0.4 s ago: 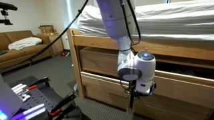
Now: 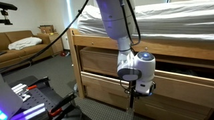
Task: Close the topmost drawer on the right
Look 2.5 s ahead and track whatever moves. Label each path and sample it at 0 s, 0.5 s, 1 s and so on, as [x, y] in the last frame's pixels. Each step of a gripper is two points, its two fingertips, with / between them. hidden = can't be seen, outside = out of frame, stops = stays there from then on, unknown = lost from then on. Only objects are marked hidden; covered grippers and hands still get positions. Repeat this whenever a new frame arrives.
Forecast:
wooden drawer: [179, 87] [179, 86] [180, 84] [181, 79] [181, 78] [181, 77]
gripper: [139, 98]/[150, 93] [138, 98]/[149, 93] [140, 84]/[149, 78] [153, 73]/[163, 67] [152, 78]/[162, 72] [152, 89]/[164, 83]

